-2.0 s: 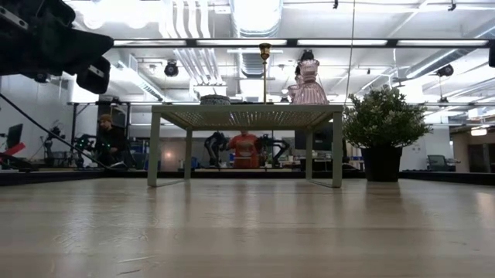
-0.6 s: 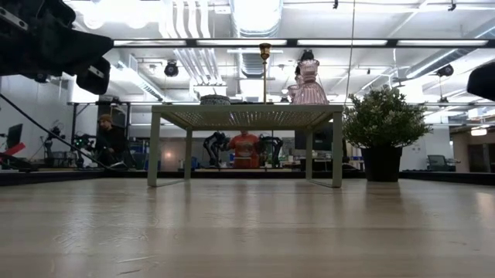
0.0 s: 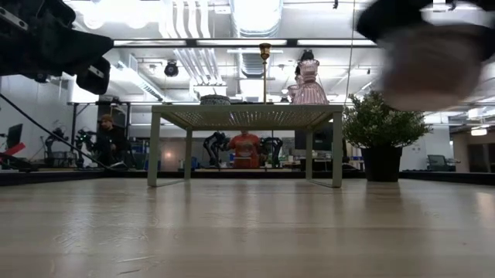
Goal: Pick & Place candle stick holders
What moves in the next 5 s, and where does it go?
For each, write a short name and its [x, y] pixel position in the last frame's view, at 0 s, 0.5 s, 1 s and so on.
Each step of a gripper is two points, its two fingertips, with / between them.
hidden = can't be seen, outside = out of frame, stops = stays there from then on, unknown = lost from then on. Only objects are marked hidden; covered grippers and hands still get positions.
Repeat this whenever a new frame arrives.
round pink candle holder: [432, 66] [276, 15] [245, 17] [228, 38] [219, 76] [214, 95] [208, 96] stops
robot's right gripper: [480, 67]/[400, 91] outside/[261, 23] [244, 13]/[246, 34] [226, 32]/[231, 51] [217, 73]/[223, 85] [212, 92]/[219, 101] [204, 93]/[212, 102] [201, 92]/[210, 102] [208, 80]/[217, 93] [228, 56]/[231, 72] [252, 53]/[251, 55]

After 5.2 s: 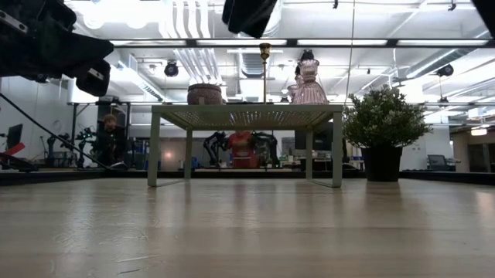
robot's left gripper: [113, 51]/[112, 50] [113, 52]/[112, 52] [113, 53]/[112, 53] [113, 53]/[112, 53] [113, 54]/[112, 53] [113, 53]/[112, 53] [113, 52]/[113, 52] [119, 19]/[119, 19] outside outside outside
robot's right gripper: [237, 30]/[237, 30] outside outside [411, 8]/[411, 8] [427, 41]/[426, 41] [416, 52]/[416, 52] stops

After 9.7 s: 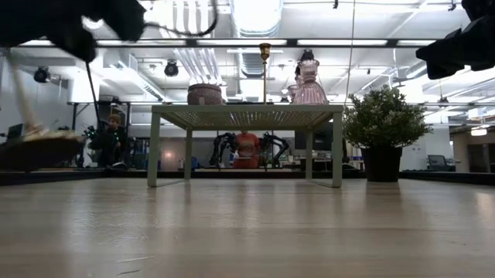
gold candlestick holder: [25, 97] [116, 88] [177, 83] [216, 79] [239, 75] [257, 70] [266, 68] [264, 69] [280, 63] [284, 60] [289, 63]
robot's left gripper: [9, 46]/[7, 44] [115, 48]/[114, 46] [167, 63]/[166, 61] [190, 55]/[190, 52] [212, 22]/[214, 19] [226, 42]/[228, 39] [236, 44]/[238, 41] [231, 45]/[233, 41] [241, 33]/[243, 30] [243, 37]/[244, 33] [250, 47]/[255, 34]
robot's right gripper: [417, 55]/[417, 55] [417, 55]/[417, 55] [415, 26]/[414, 26] [407, 1]/[407, 2] outside [293, 35]/[292, 40] [259, 57]/[261, 62] [260, 37]/[262, 40] [261, 62]/[264, 62] [259, 58]/[260, 58] [263, 64]/[263, 64]

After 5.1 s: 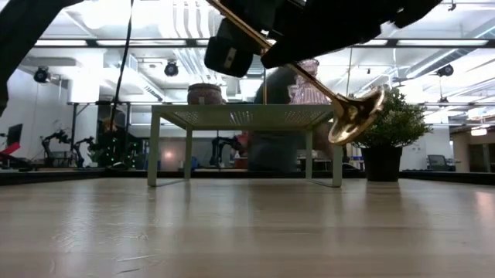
gold candlestick holder: [290, 63] [291, 64] [289, 62] [274, 48] [258, 35] [250, 35] [253, 33] [254, 31] [257, 28] [267, 22] [277, 26]
robot's left gripper: [252, 49]/[259, 30] [257, 30]/outside outside outside outside outside outside outside outside outside [113, 4]/outside
robot's right gripper: [264, 66]/[264, 66] [273, 79]/[273, 79] [264, 52]/[264, 52] outside [239, 6]/[239, 6] [240, 35]/[240, 35] [241, 37]/[242, 37] [244, 19]/[244, 19] [243, 24]/[244, 25] [248, 12]/[248, 12] [269, 8]/[270, 9]

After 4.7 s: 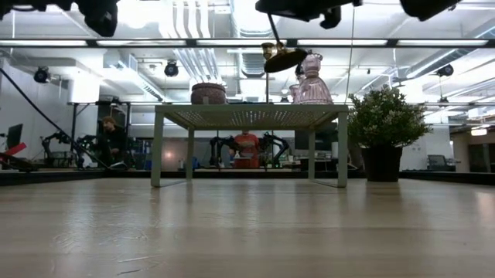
gold candlestick holder: [271, 19] [281, 31] [288, 43] [279, 55] [270, 67] [264, 79] [272, 89] [277, 97] stops
robot's left gripper: outside [111, 15]/outside [109, 27]/[93, 11] [110, 34]/[94, 18] [111, 62]/[95, 49] [112, 67]/[98, 52] stops
robot's right gripper: [257, 8]/[257, 8] [278, 23]/[279, 23] [281, 41]/[282, 41] [262, 22]/[263, 22] [266, 42]/[267, 43] [244, 83]/[245, 83] [235, 96]/[235, 97] [237, 94]/[242, 99] [262, 44]/[266, 54] [281, 32]/[282, 39] [263, 22]/[265, 32]

